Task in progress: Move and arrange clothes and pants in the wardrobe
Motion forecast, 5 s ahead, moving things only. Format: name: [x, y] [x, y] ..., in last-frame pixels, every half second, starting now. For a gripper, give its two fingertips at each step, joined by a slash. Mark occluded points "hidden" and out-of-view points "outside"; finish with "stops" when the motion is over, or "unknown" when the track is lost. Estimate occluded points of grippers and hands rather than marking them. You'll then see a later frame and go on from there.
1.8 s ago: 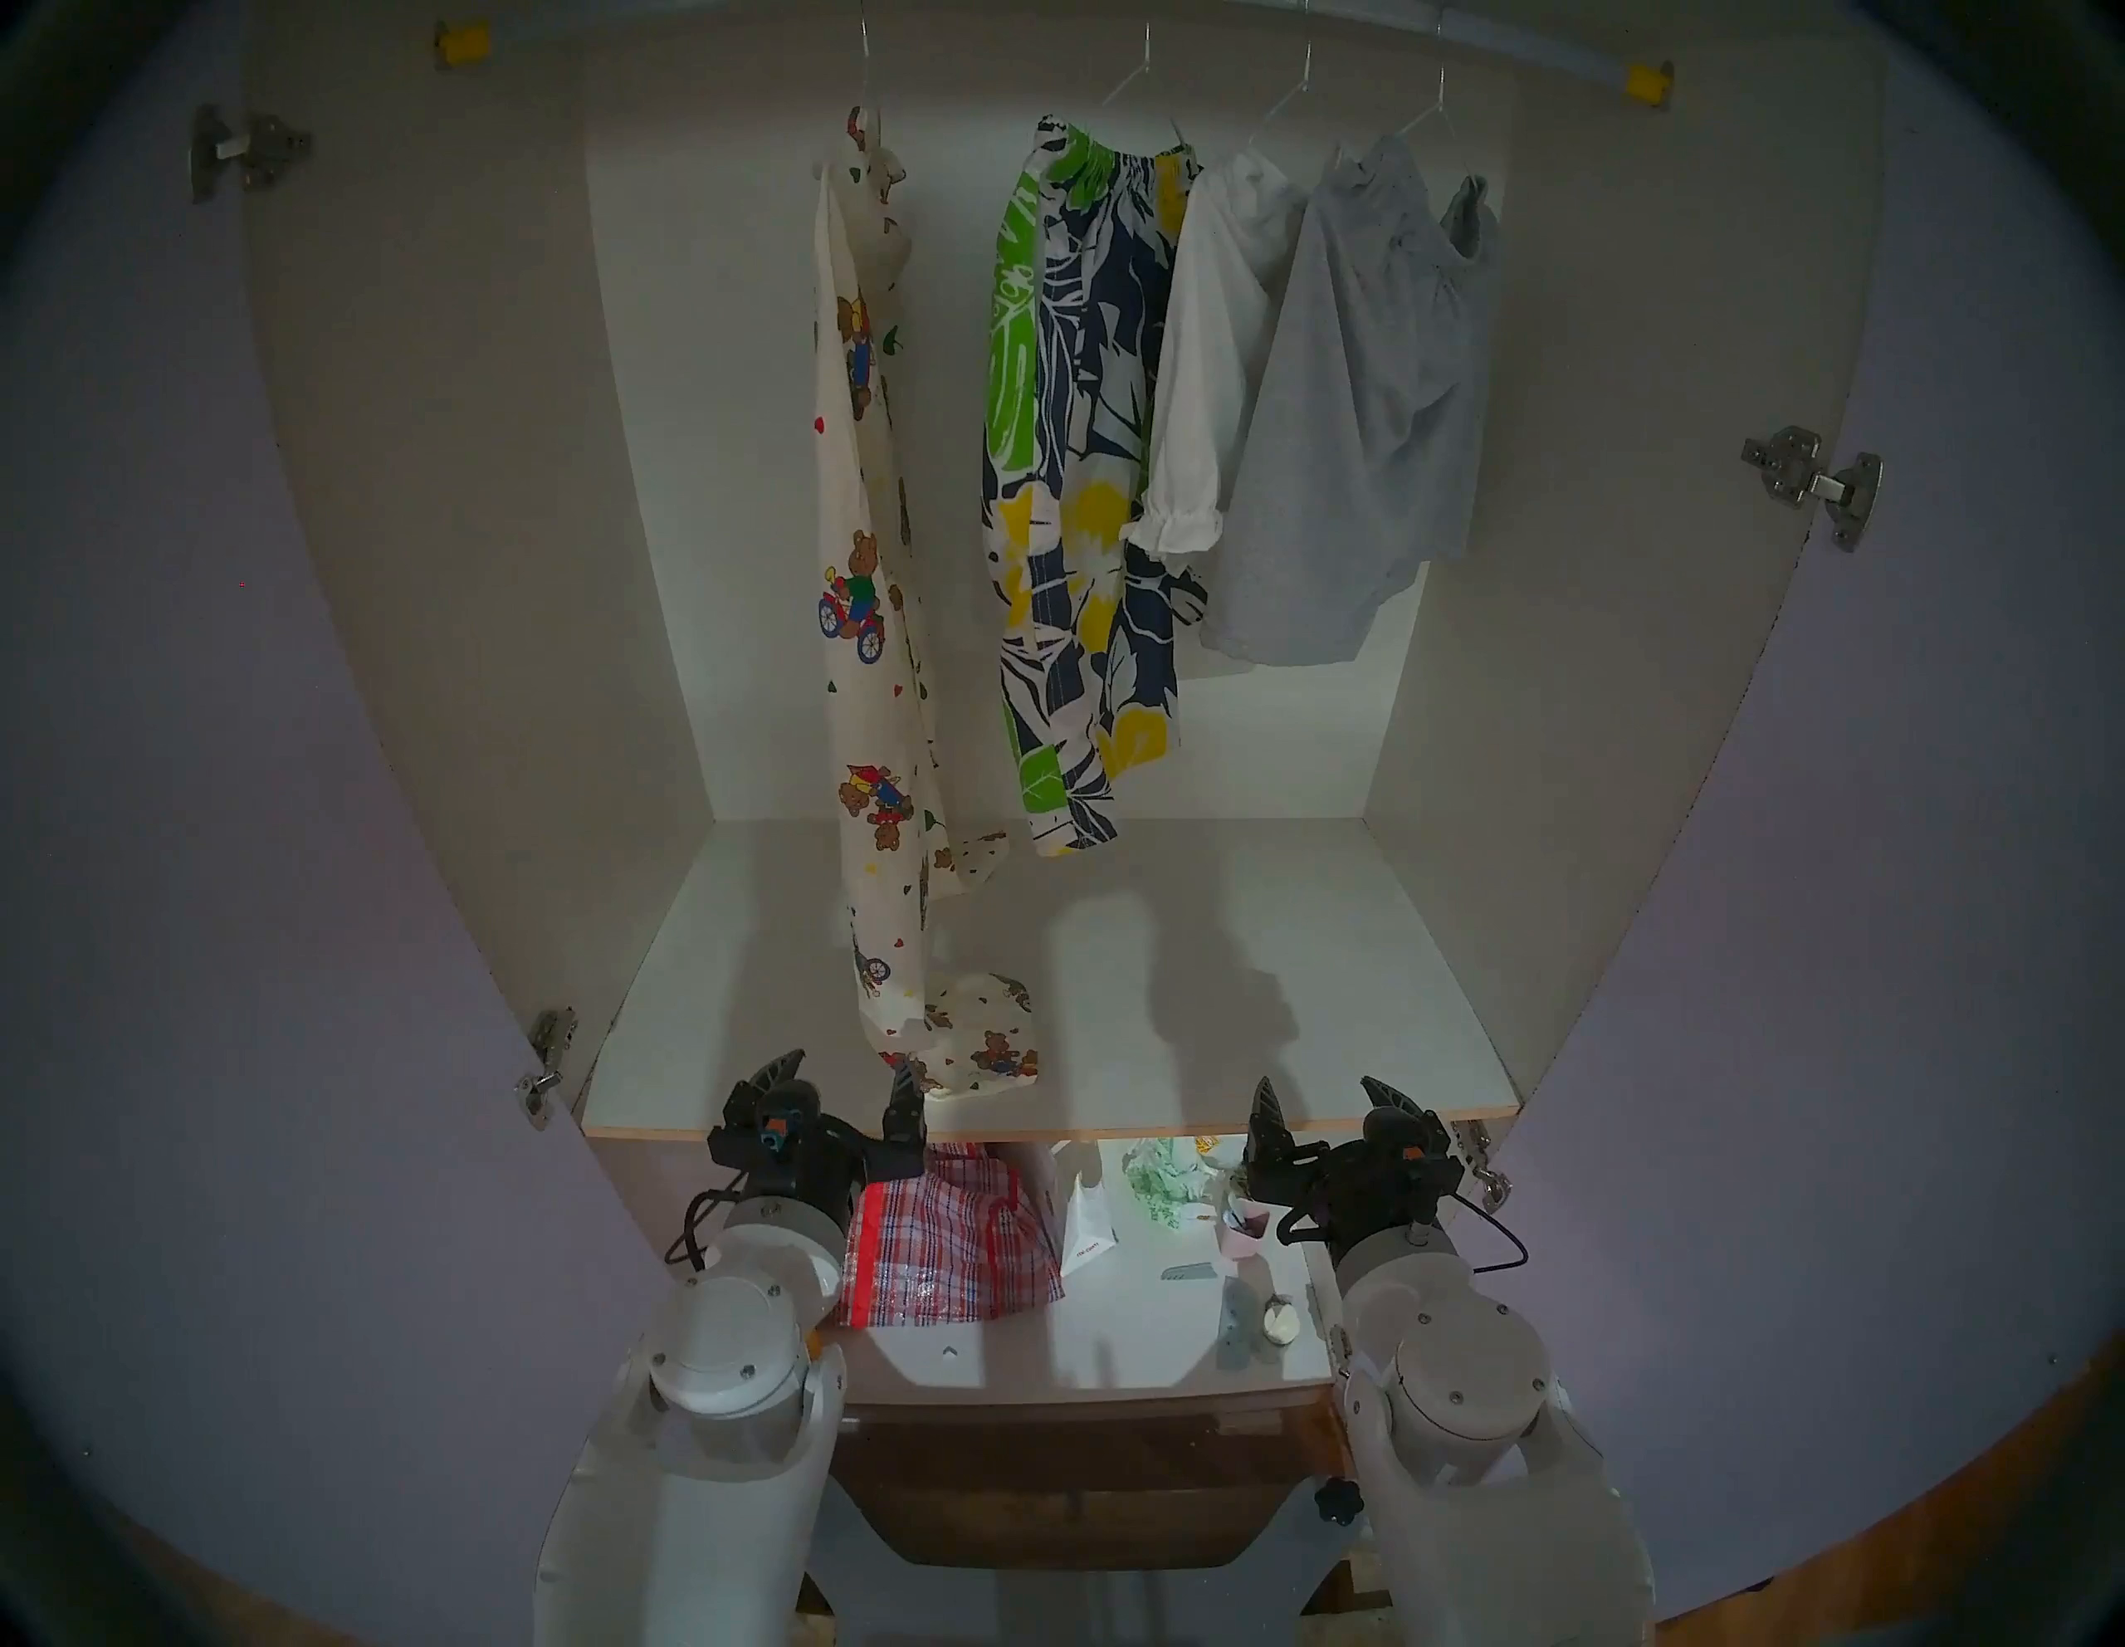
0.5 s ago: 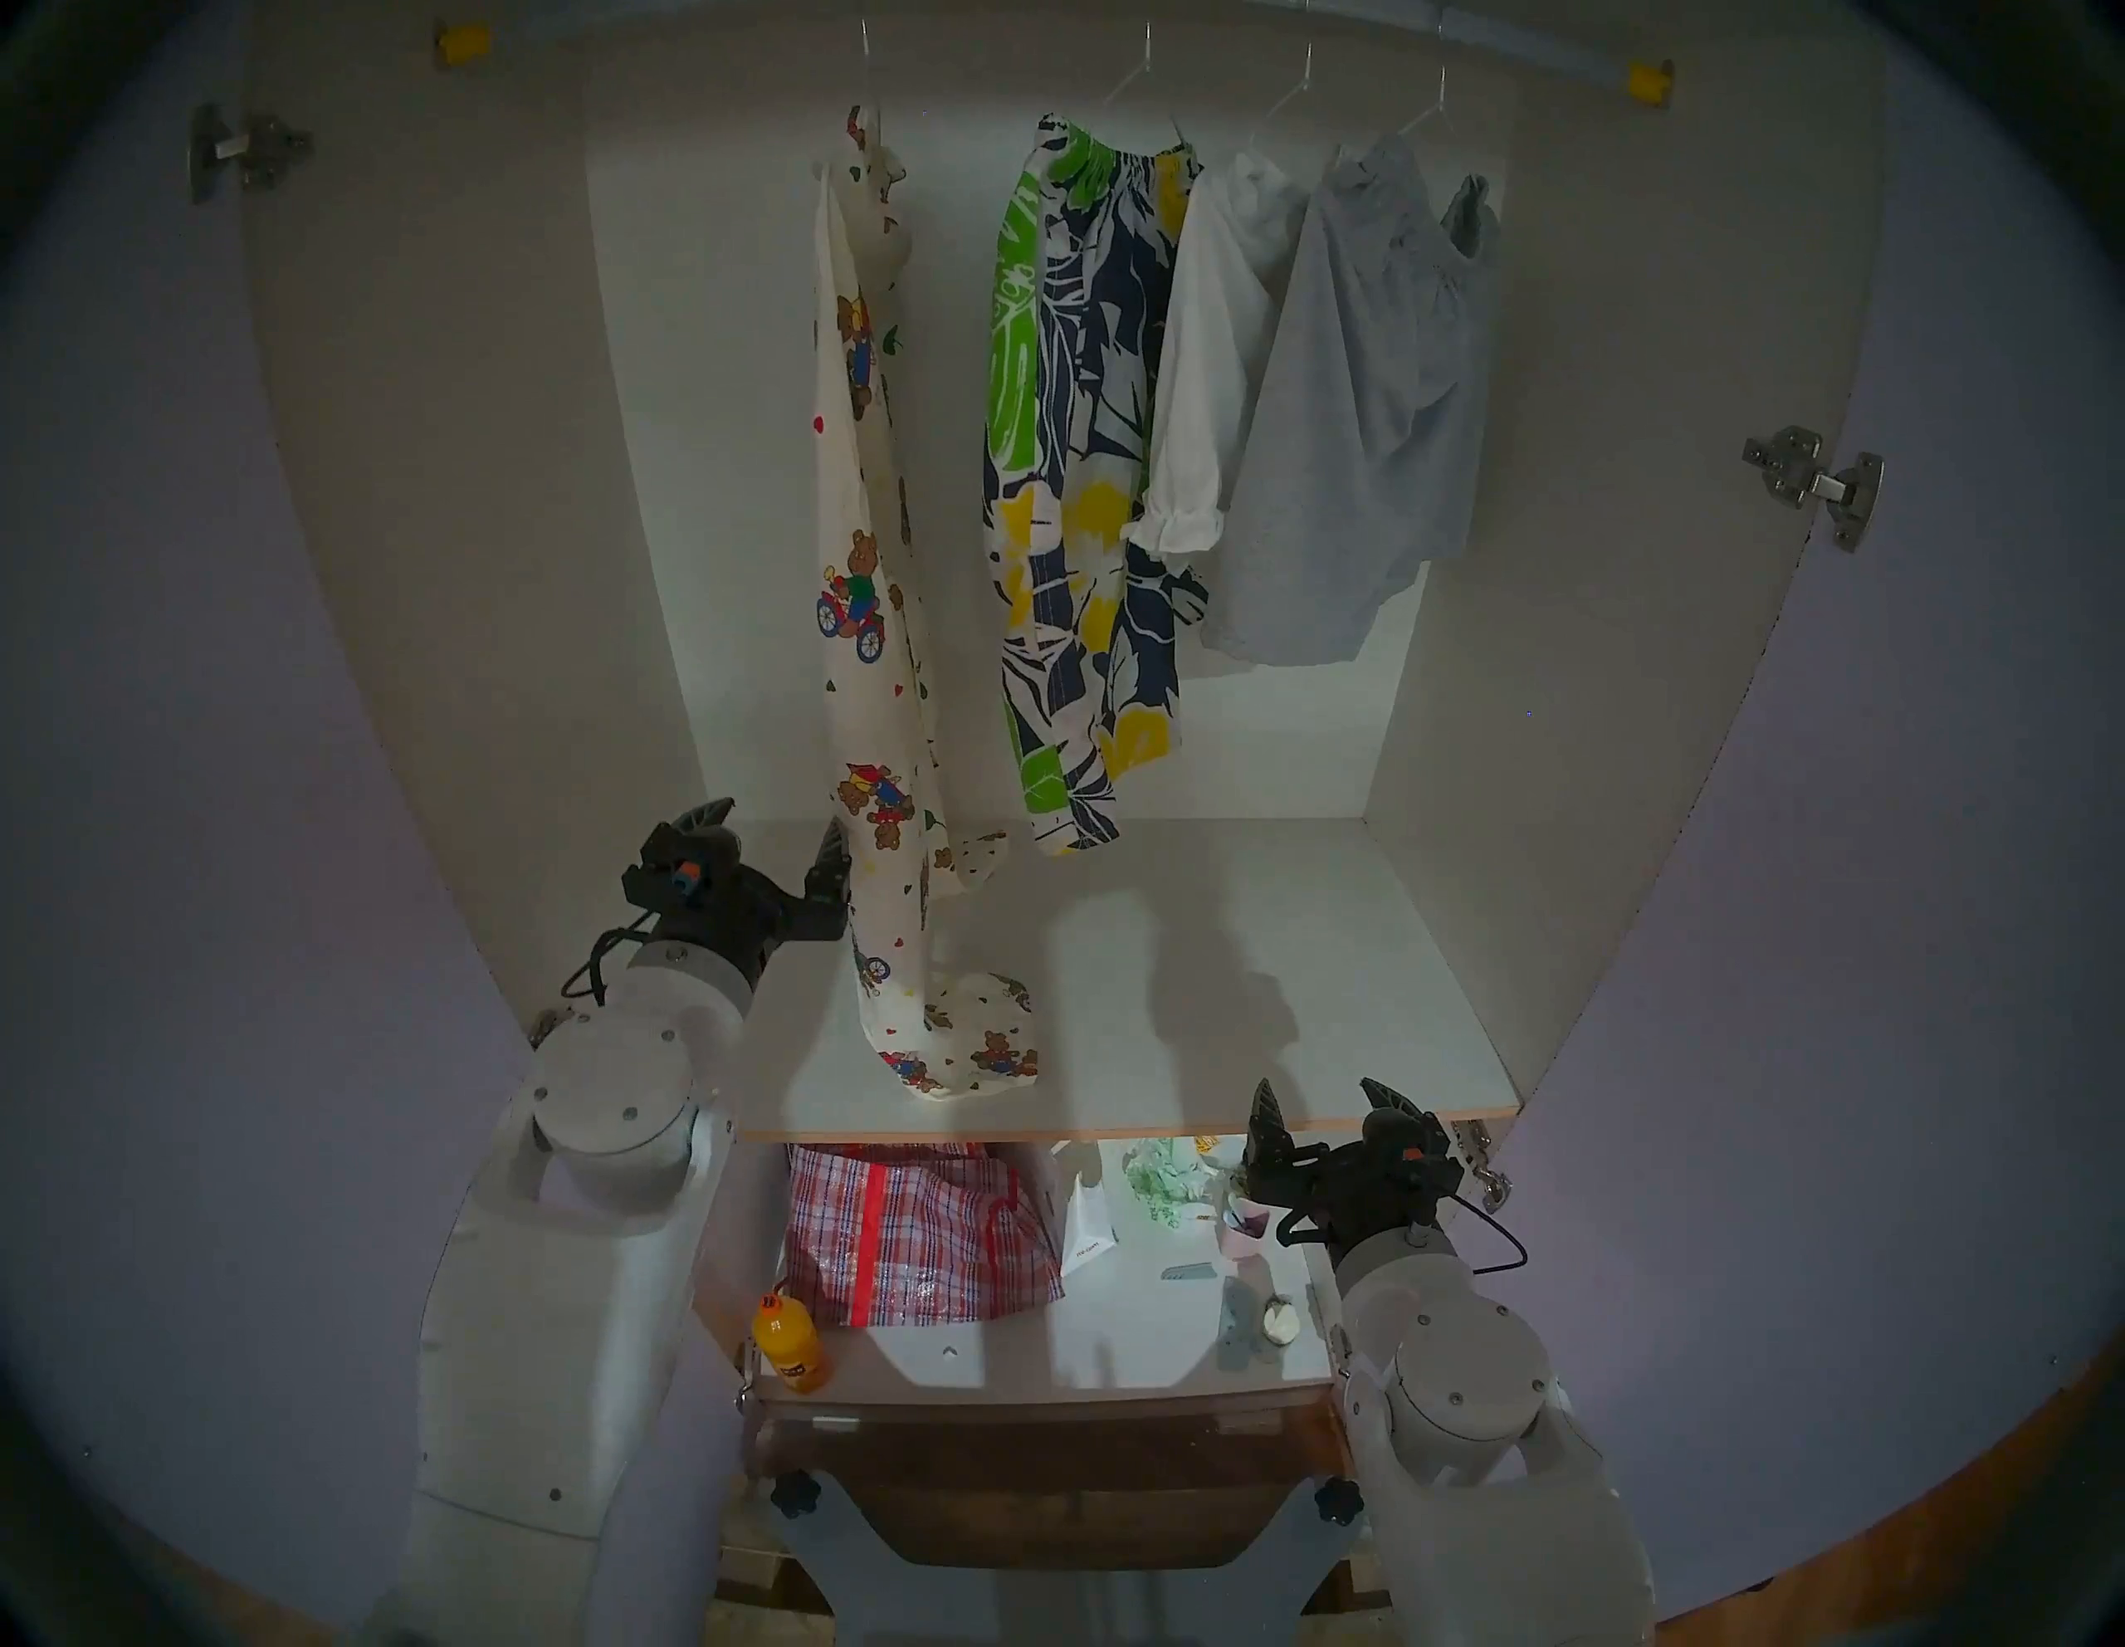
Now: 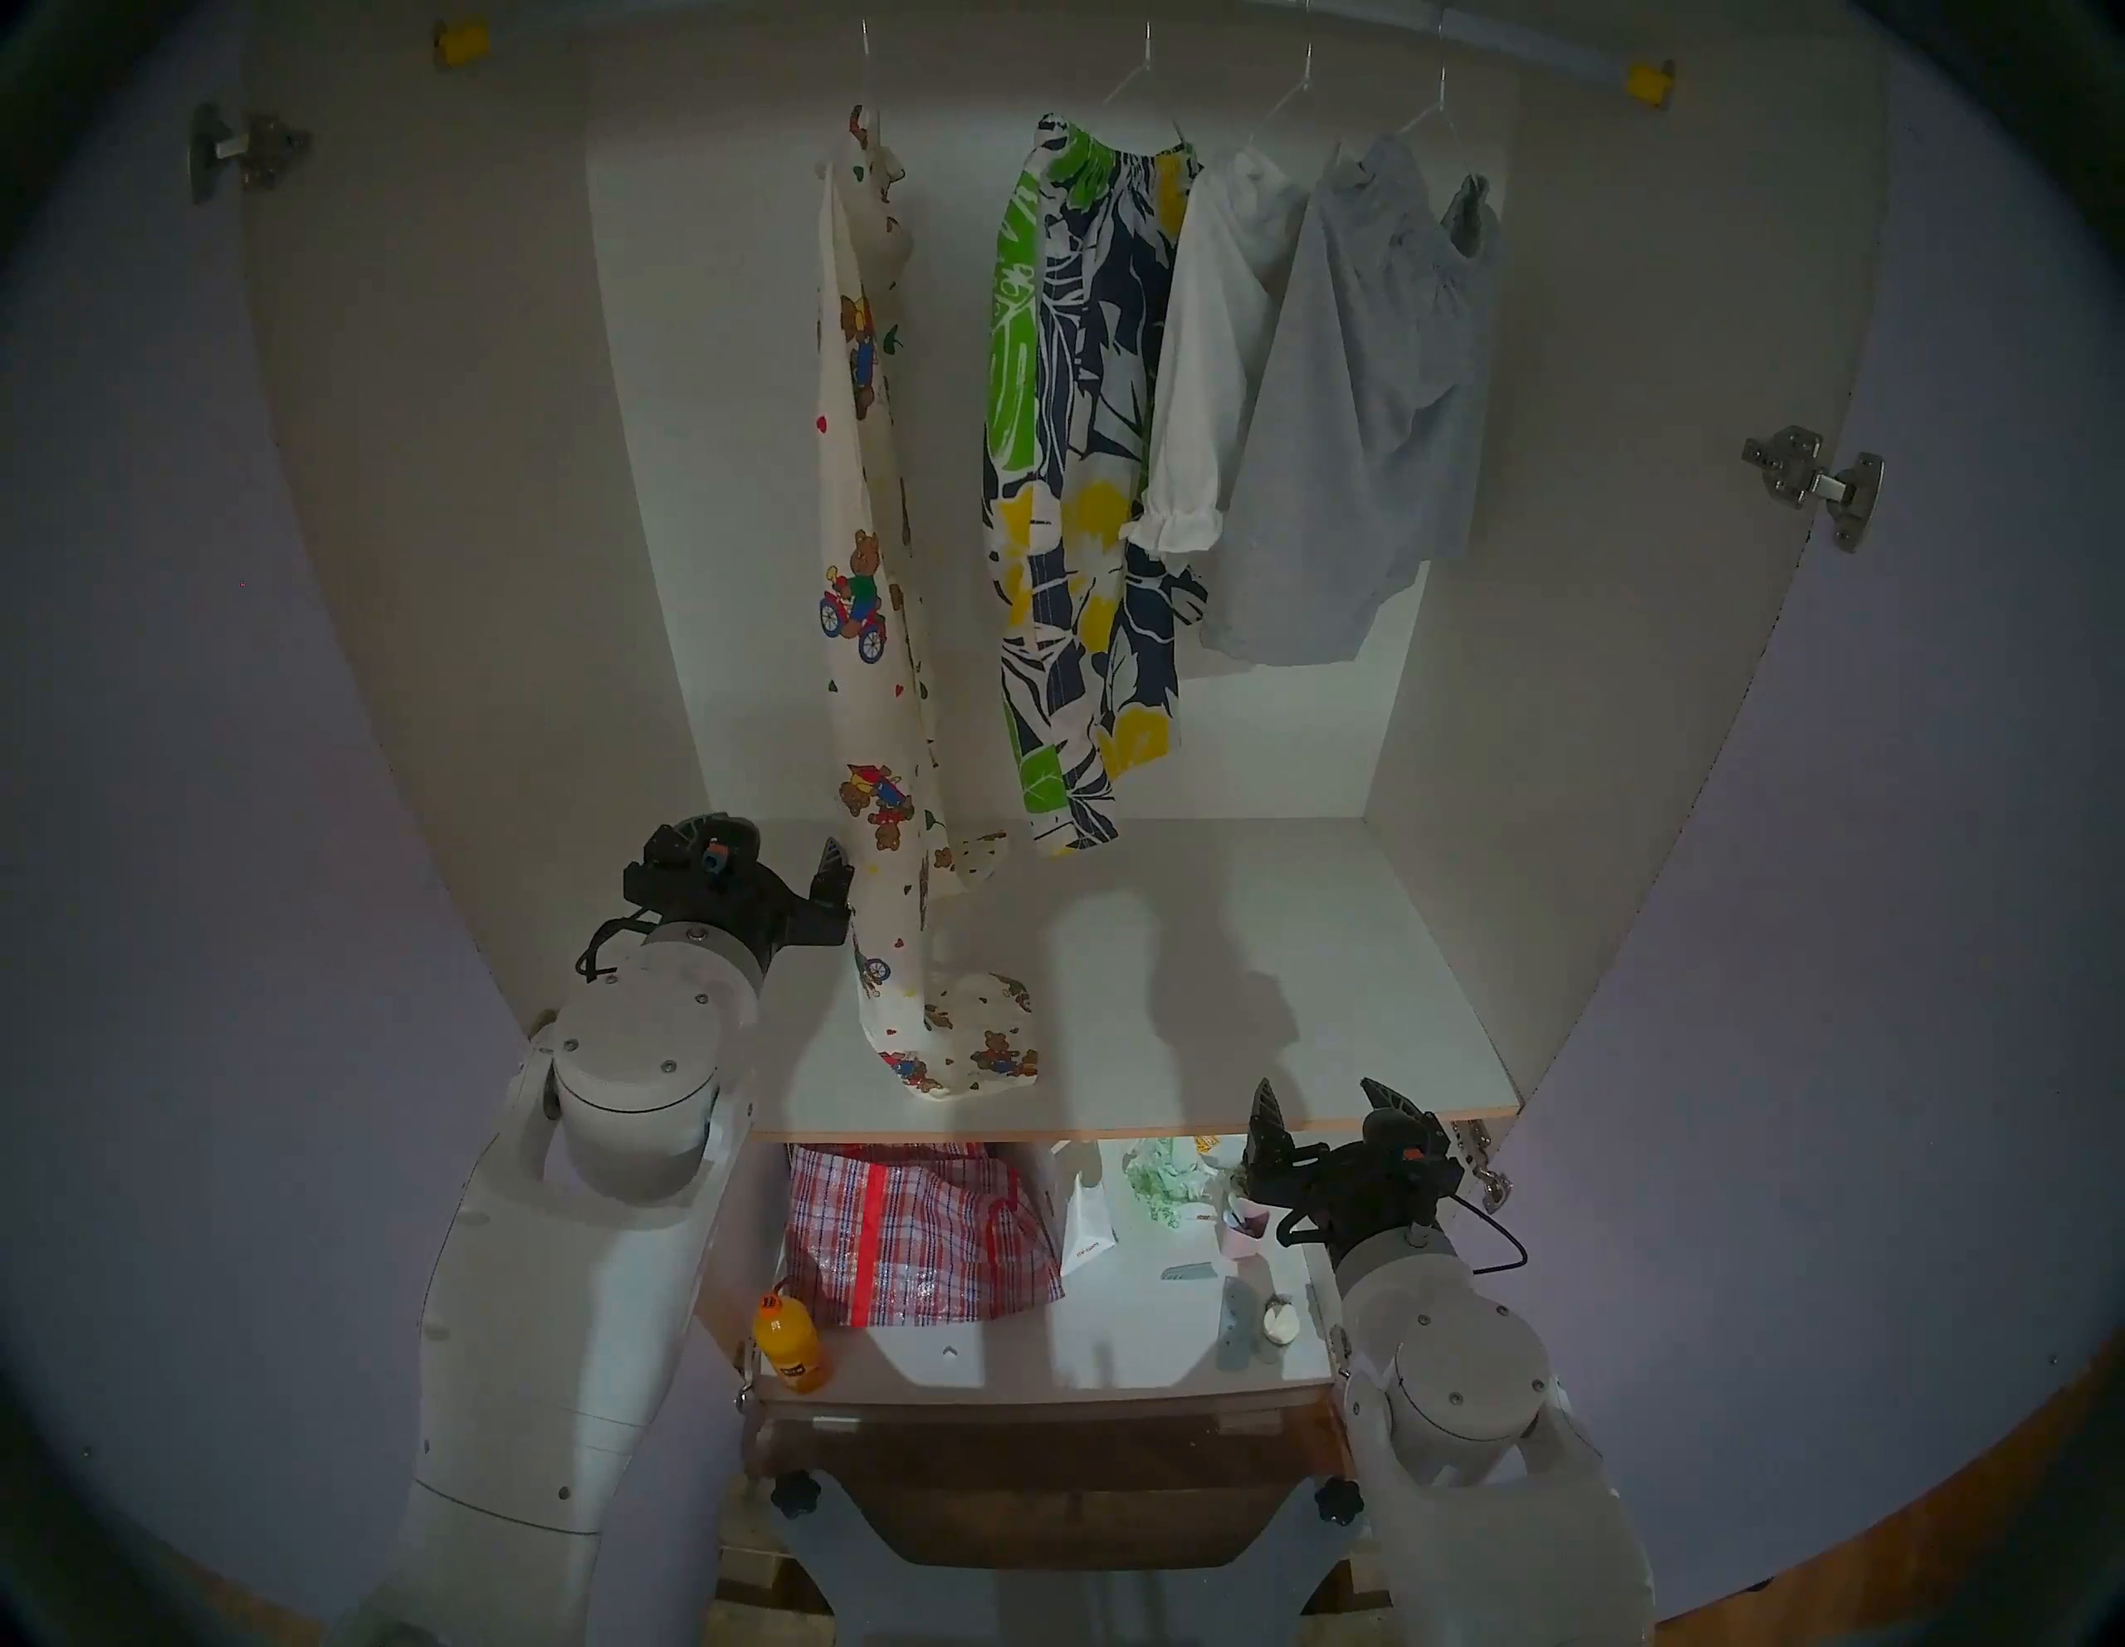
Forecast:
cream cartoon-print pants: [883, 647] [883, 647] [883, 647] [884, 647] [886, 647] [881, 642] [876, 631] [870, 617] [864, 603] [855, 589] [841, 578]
robot's left gripper: [728, 816]/[828, 839] [727, 735]/[839, 760] [732, 672]/[843, 703] [746, 612]/[847, 652] [766, 548]/[868, 594] [759, 372]/[861, 418] [772, 300]/[867, 345] [794, 252]/[886, 288] [769, 215]/[859, 251] [762, 222]/[847, 256] [796, 239]/[800, 241]

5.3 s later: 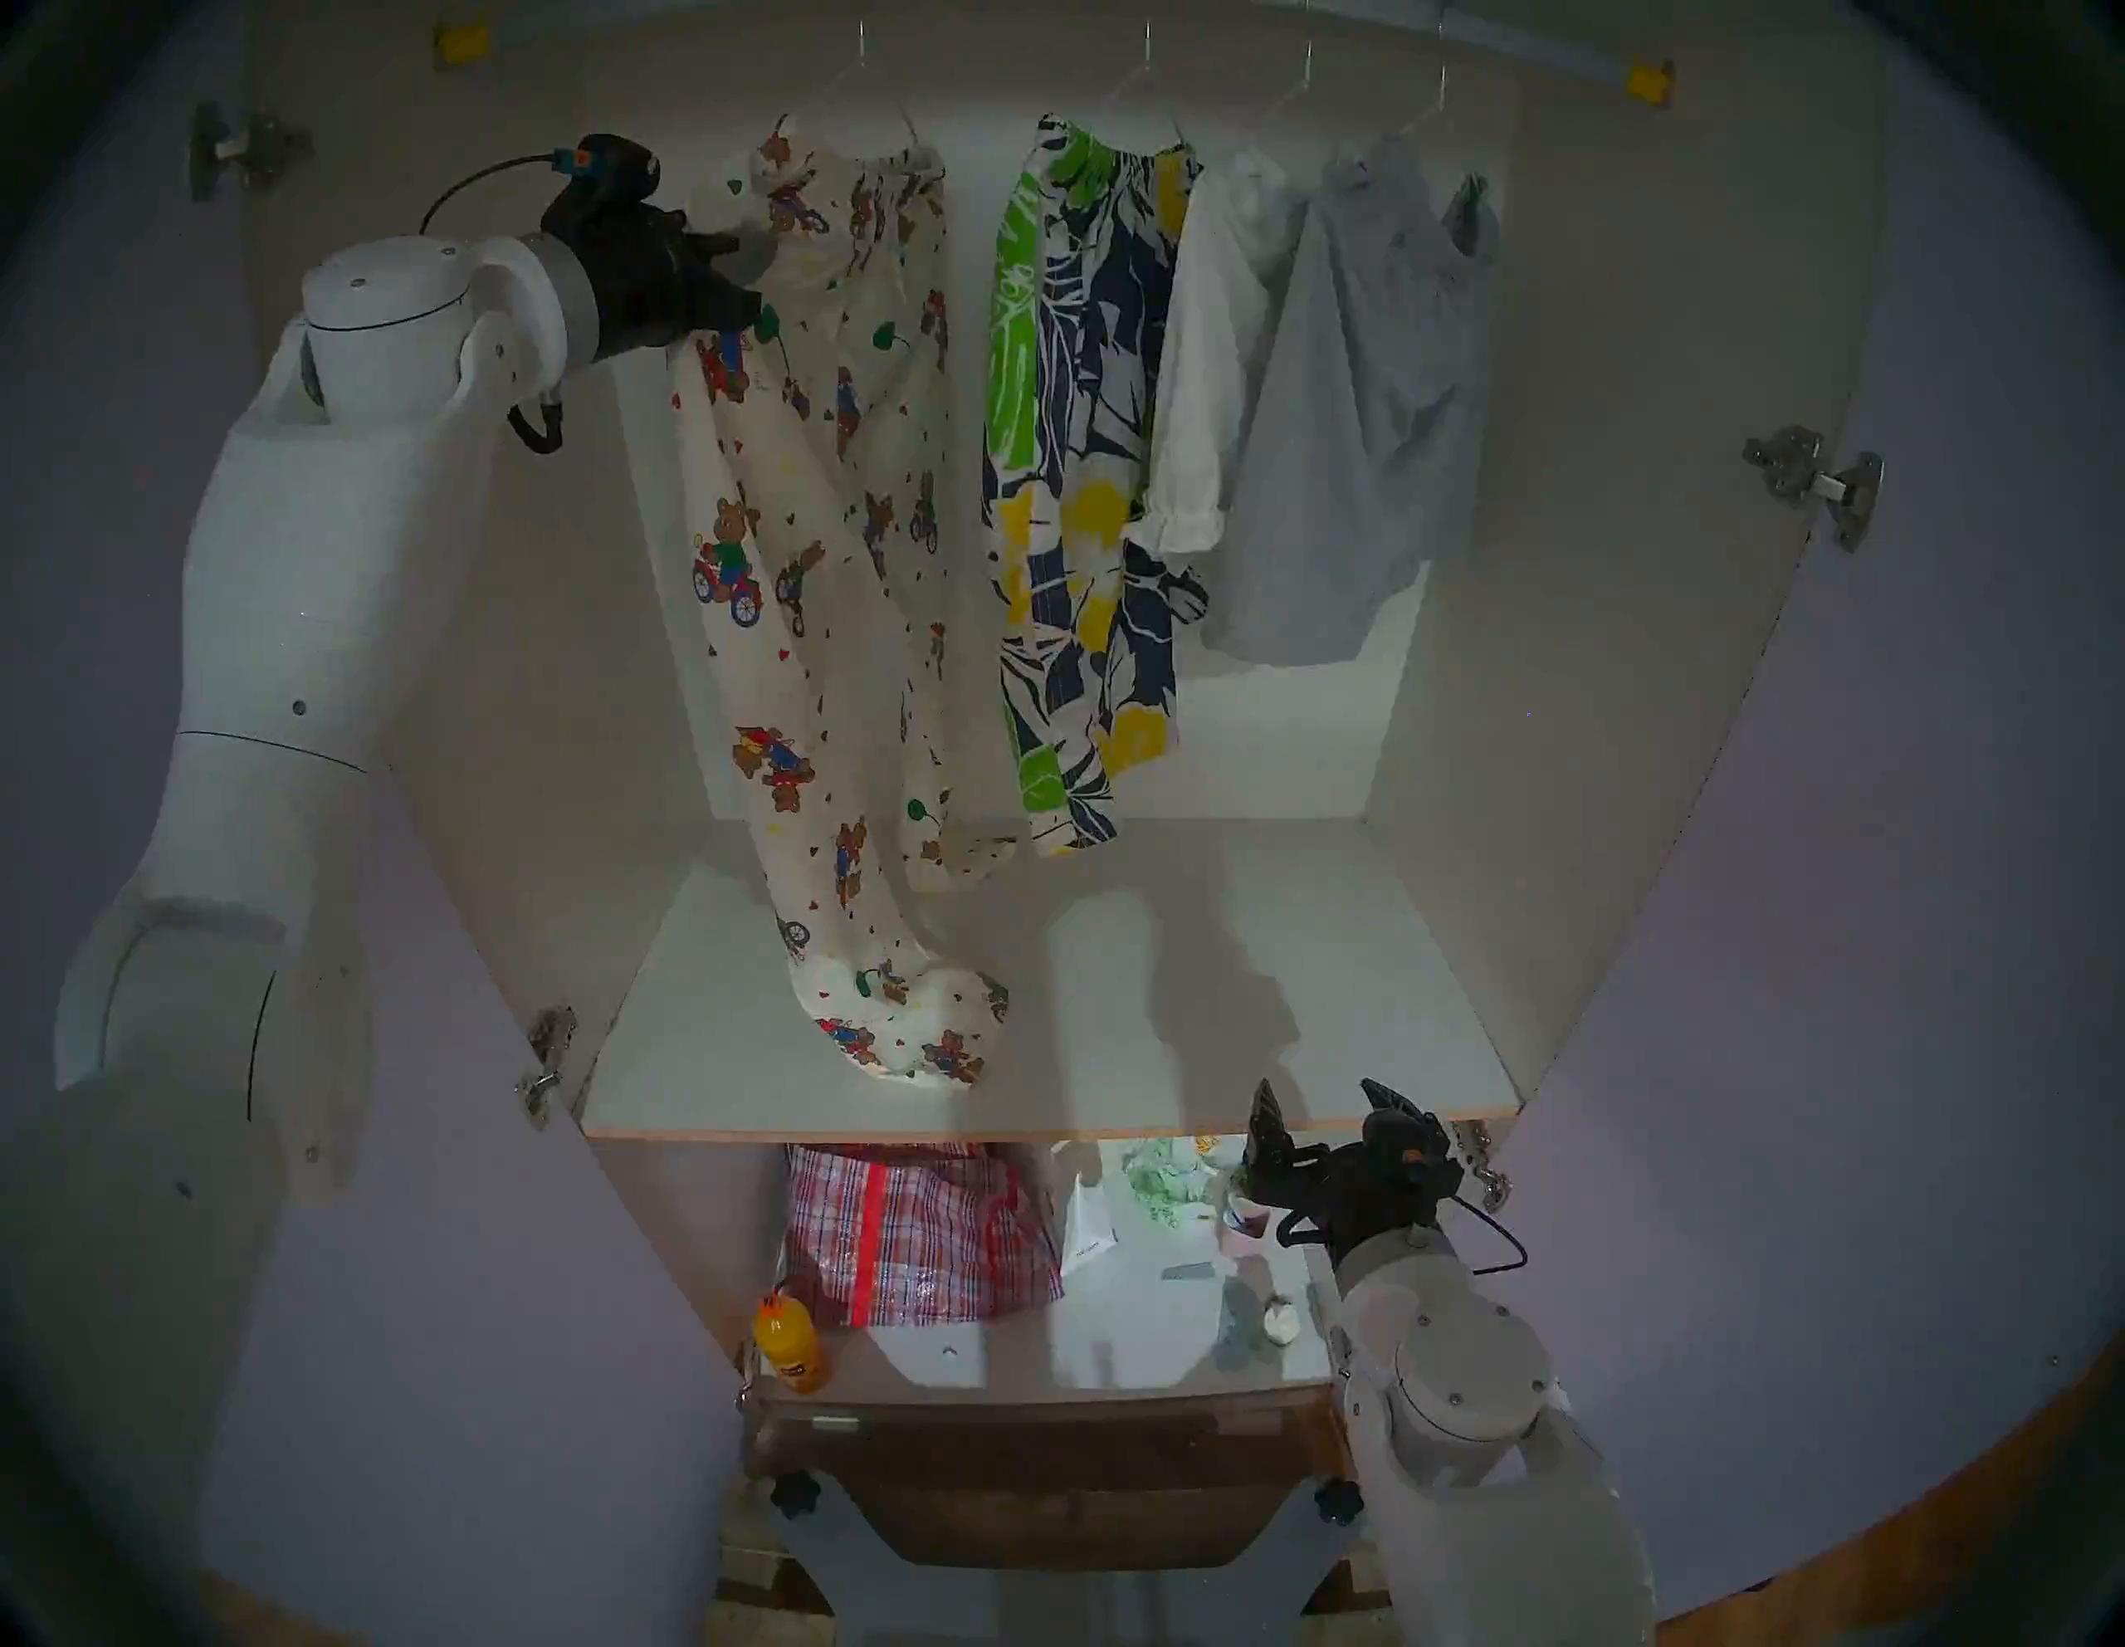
cream cartoon-print pants: [833, 574] [793, 548] [752, 548] [754, 568] [823, 581] [887, 598] [923, 590] [956, 596] [1021, 608] [1094, 619] [1160, 626]
navy, green and yellow floral pants: [1082, 481] [1085, 481] [1083, 481] [1082, 481] [1089, 481] [1086, 481] [1082, 481] [1066, 481] [1129, 468] [1201, 478] [1276, 484]
white shirt: [1228, 359] [1228, 359] [1228, 359] [1228, 359] [1228, 359] [1228, 359] [1227, 358] [1223, 356] [1219, 358] [1250, 361] [1322, 365]
gray garment: [1358, 408] [1358, 408] [1358, 408] [1358, 408] [1358, 408] [1358, 408] [1357, 408] [1355, 408] [1357, 408] [1371, 411] [1406, 417]
robot's left gripper: [770, 237]/[775, 238] [680, 193]/[686, 194] [641, 197]/[646, 198] [704, 241]/[709, 243] [829, 244]/[834, 246] [896, 256]/[900, 259] [947, 235]/[951, 237] [958, 248]/[963, 250] [1051, 264]/[1055, 266] [1143, 284]/[1147, 285] [1247, 280]/[1252, 283]

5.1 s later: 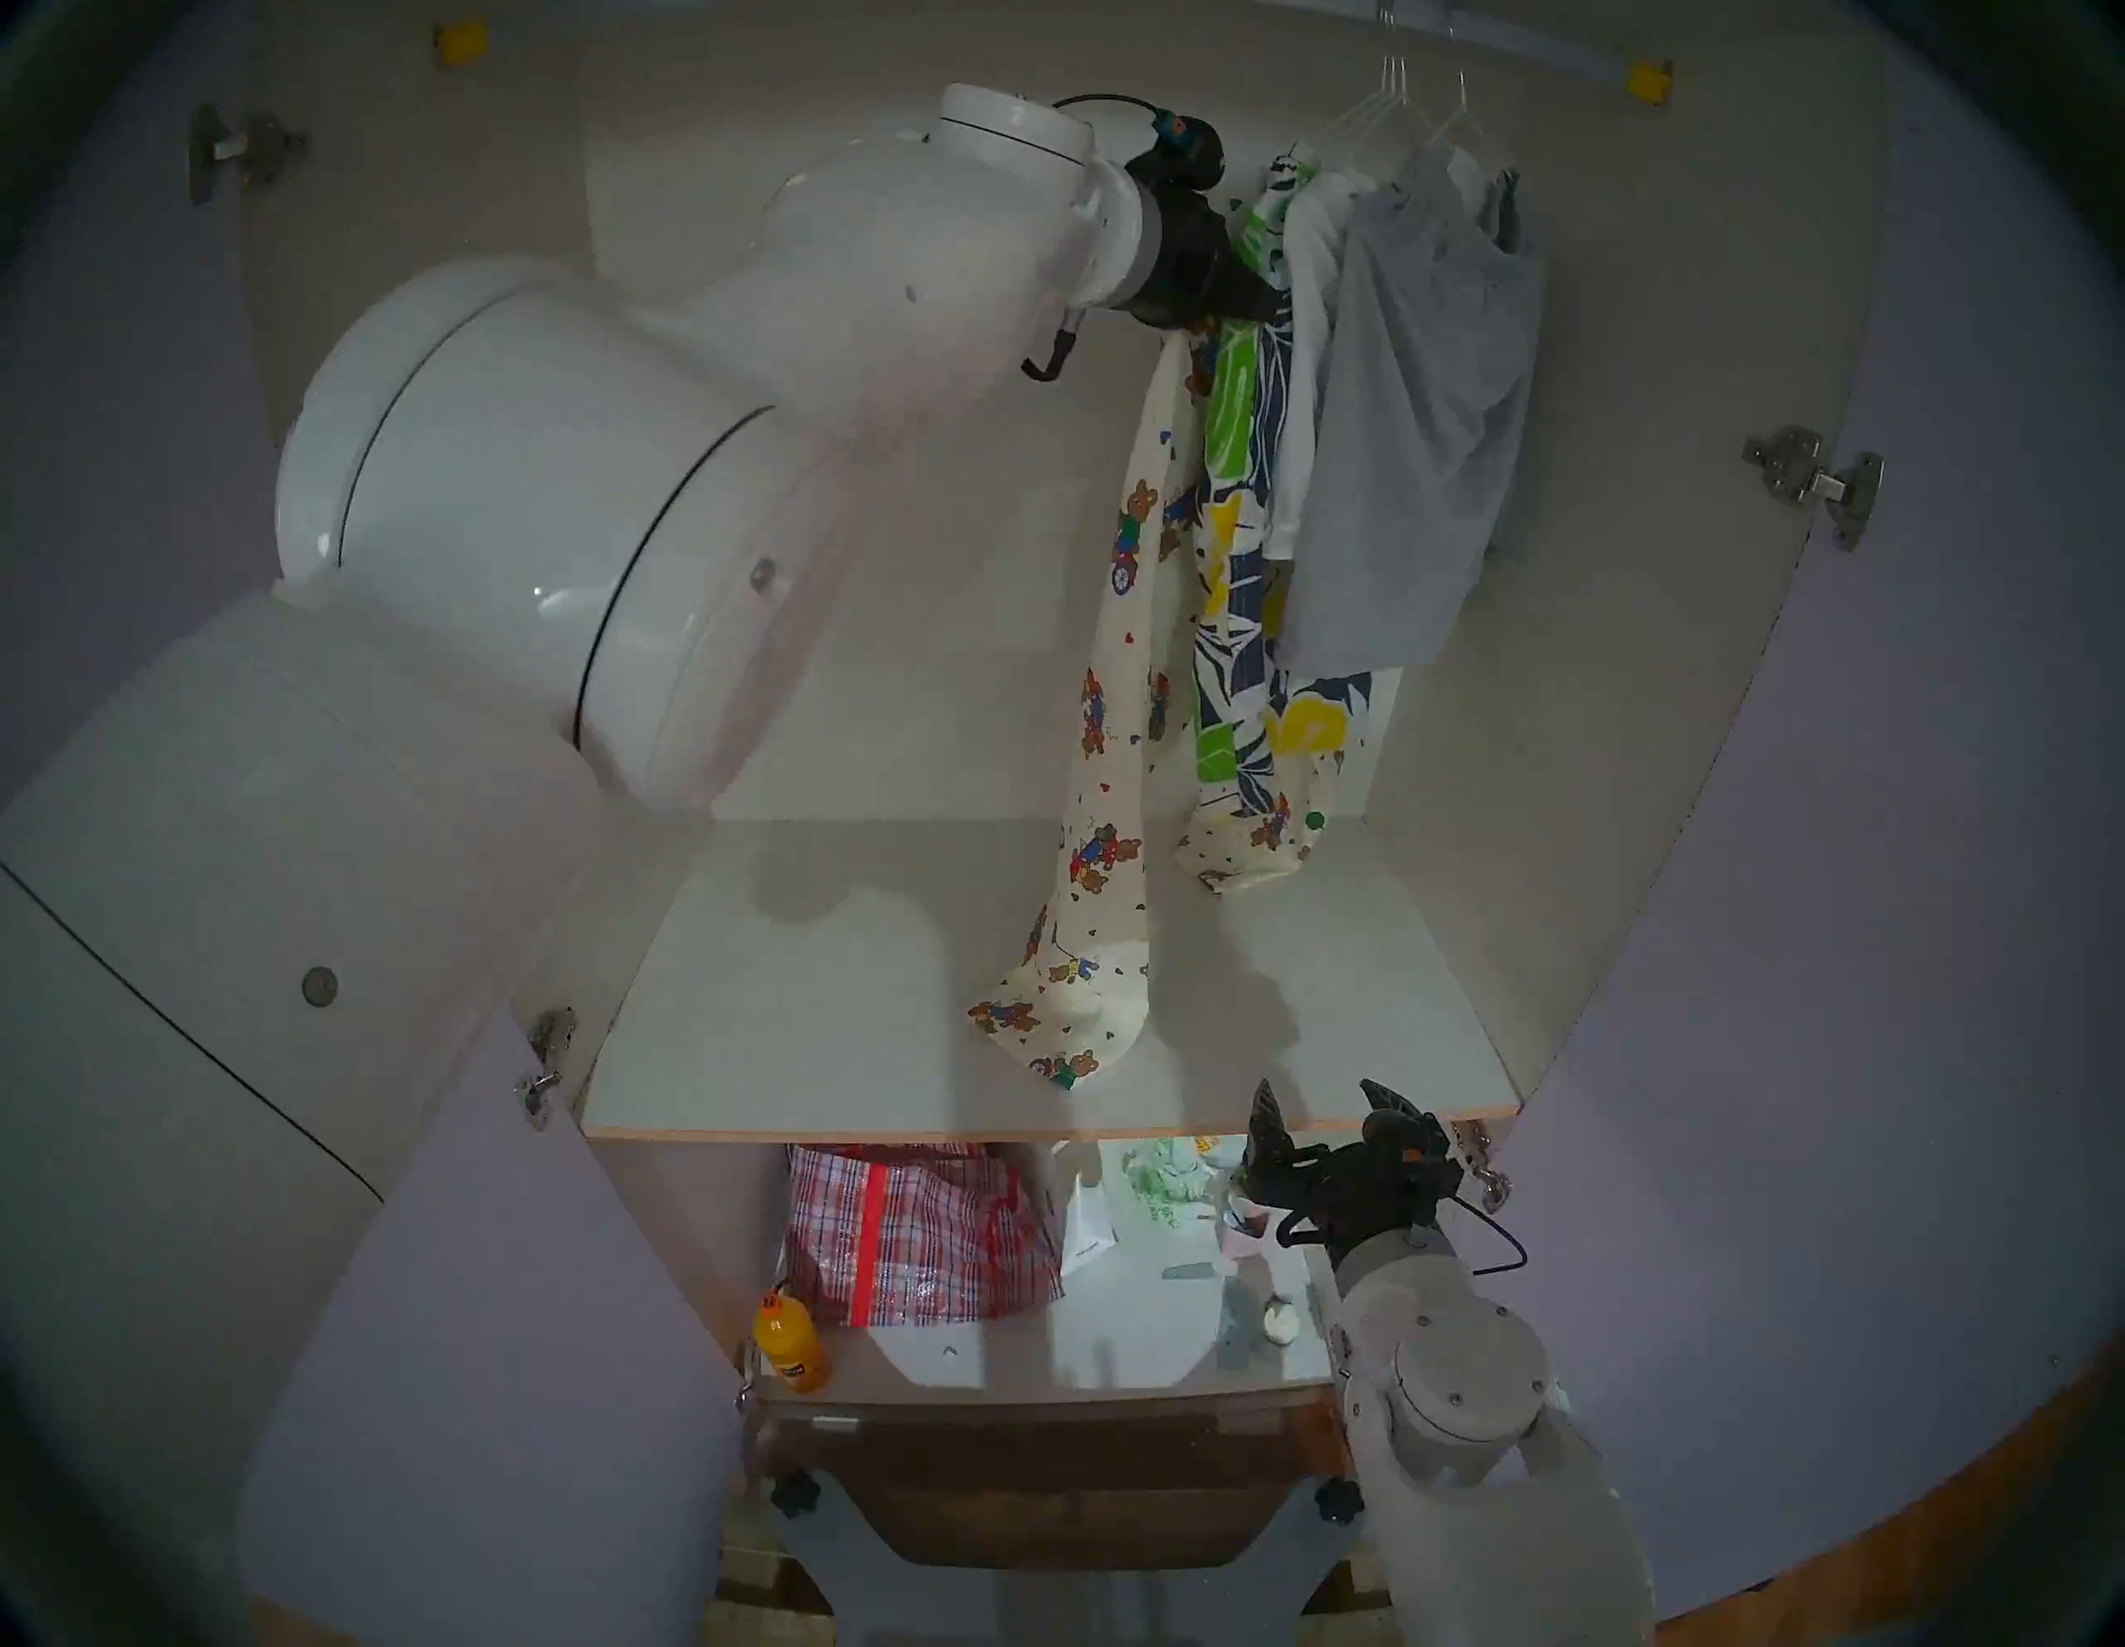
cream cartoon-print pants: [1172, 628] [1199, 631] [1238, 638] [1295, 641] stops
navy, green and yellow floral pants: [1292, 485] [1318, 485] [1368, 498] [1444, 508] [1371, 508] [1385, 508] stops
white shirt: [1338, 365] [1365, 369] [1424, 375] [1487, 378] [1451, 372] stops
gray garment: [1414, 418] [1431, 418] [1471, 425] [1517, 432] [1474, 425] stops
robot's left gripper: [1255, 283]/[1260, 285] [1289, 301]/[1294, 303] [1370, 324]/[1375, 327] [1376, 337]/[1451, 392] [1302, 316]/[1369, 367] [1310, 353]/[1369, 376] [1143, 396]/[1199, 437] [930, 400]/[989, 444] [810, 447]/[870, 486] [797, 510]/[855, 546] [771, 587]/[828, 619]

